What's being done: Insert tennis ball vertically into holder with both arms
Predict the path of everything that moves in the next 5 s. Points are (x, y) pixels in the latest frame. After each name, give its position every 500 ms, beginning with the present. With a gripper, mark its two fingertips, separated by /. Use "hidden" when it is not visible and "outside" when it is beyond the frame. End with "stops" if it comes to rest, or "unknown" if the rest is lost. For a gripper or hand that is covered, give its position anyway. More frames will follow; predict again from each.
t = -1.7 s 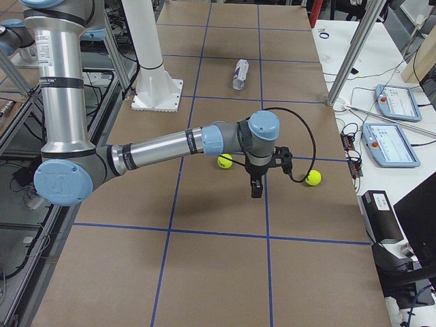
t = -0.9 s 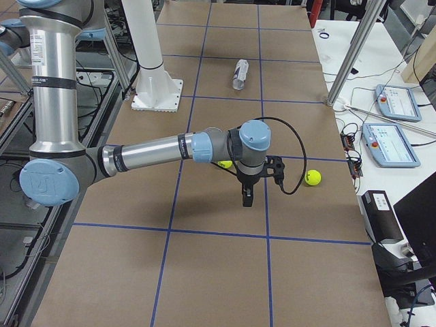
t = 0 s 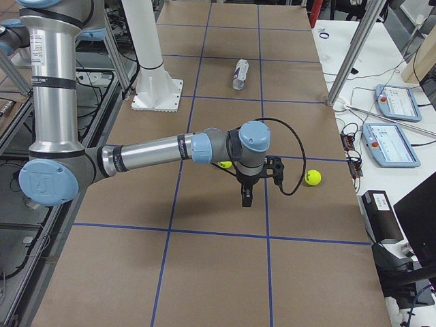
robot's left gripper: outside (252, 2)/(245, 6) (253, 26)/(242, 28) (249, 49)/(235, 51) (244, 71)/(229, 73) (245, 77)/(230, 77) (245, 79)/(231, 78) (247, 83)/(233, 82) (248, 83)/(234, 83) stops
robot's right gripper: (244, 182)/(245, 204) (244, 181)/(245, 203) (242, 179)/(243, 202) (239, 180)/(239, 202) (236, 182)/(235, 205) stops

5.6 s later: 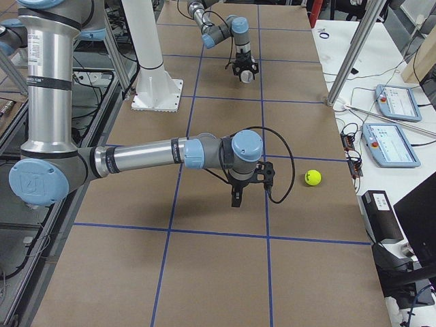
clear tennis ball can: (246, 69) (248, 69) (249, 68) (251, 67) (250, 69) (249, 72) (248, 74) hidden (242, 84) stops
yellow tennis ball: hidden hidden hidden (225, 161) (225, 160) (226, 159) (229, 151) (239, 122) (247, 90) (247, 79) (246, 67)
robot's left gripper: (257, 76)/(245, 78) (260, 68)/(248, 73) (263, 56)/(251, 61) (263, 53)/(251, 58) (264, 55)/(252, 61) (262, 55)/(251, 61) (259, 60)/(247, 65) (256, 64)/(245, 70) (254, 66)/(242, 71) stops
robot's right gripper: (237, 179)/(236, 201) (245, 167)/(243, 187) (244, 149)/(240, 167) (232, 146)/(229, 162) (225, 152)/(222, 167) (225, 153)/(223, 168) (227, 152)/(225, 162) (236, 125)/(233, 136) (248, 85)/(244, 96) (249, 67)/(245, 78) (248, 59)/(243, 70)

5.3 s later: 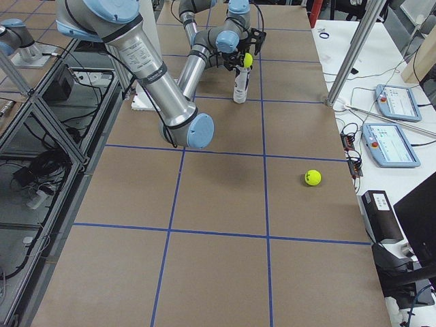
yellow tennis ball: (246, 61) (246, 59) (246, 58) (244, 60) (242, 68) (240, 81) (238, 94) hidden hidden hidden hidden
robot's right gripper: (247, 57)/(242, 67) (247, 54)/(242, 64) (246, 55)/(242, 64) (244, 57)/(239, 67) (243, 55)/(237, 68) (248, 59)/(241, 72) (257, 68)/(250, 82) (275, 94)/(270, 108) (287, 113)/(283, 127) (289, 121)/(285, 135) (291, 129)/(288, 144)

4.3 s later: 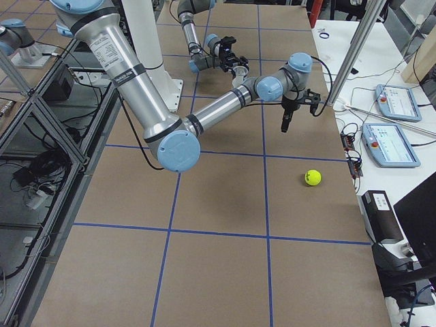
yellow tennis ball: (313, 178) (313, 178) (313, 178) (313, 178) (313, 178) (313, 178) (313, 178) (313, 173) (314, 162) (292, 128) (260, 84)
robot's right gripper: (288, 117)/(284, 131) (289, 125)/(286, 140) (294, 139)/(292, 154) (296, 148)/(295, 163) (300, 160)/(299, 176) (306, 169)/(305, 184) (309, 170)/(309, 185) (311, 171)/(311, 185) (313, 165)/(314, 176) (290, 114)/(287, 125) (257, 74)/(252, 84)

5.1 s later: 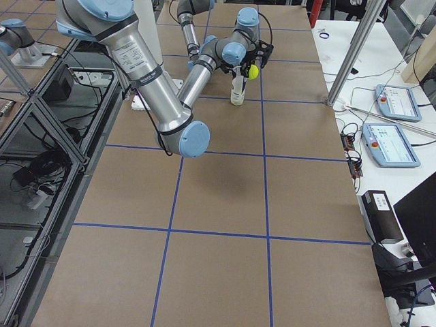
yellow tennis ball: (251, 72) (247, 67) (243, 73) (241, 80) (238, 88) stops
robot's left gripper: (250, 69)/(237, 75) (249, 70)/(237, 75) (249, 70)/(236, 75) (249, 70)/(236, 76) (249, 69)/(236, 74) (243, 47)/(230, 51) (254, 32)/(246, 37) (275, 19)/(271, 27) (283, 10)/(281, 19) (275, 8)/(274, 15) (264, 6)/(265, 12)
robot's right gripper: (252, 68)/(247, 78) (245, 60)/(240, 70) (244, 59)/(239, 69) (243, 57)/(236, 70) (245, 56)/(237, 70) (257, 71)/(250, 85) (271, 104)/(268, 120) (285, 133)/(284, 149) (284, 162)/(284, 180) (280, 176)/(280, 196) (278, 181)/(278, 201)

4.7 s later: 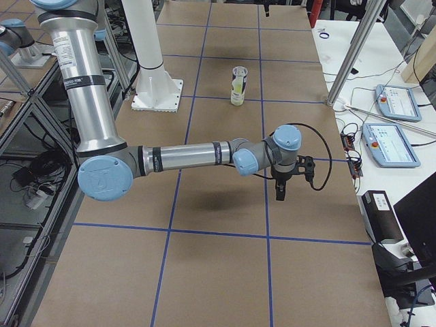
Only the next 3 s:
robot's left gripper: (269, 8)/(269, 14) (261, 6)/(263, 10) (258, 4)/(259, 8) (257, 1)/(257, 7) stops
robot's right gripper: (279, 178)/(279, 198) (277, 182)/(277, 203) (275, 185)/(275, 205) (274, 187)/(274, 207) stops

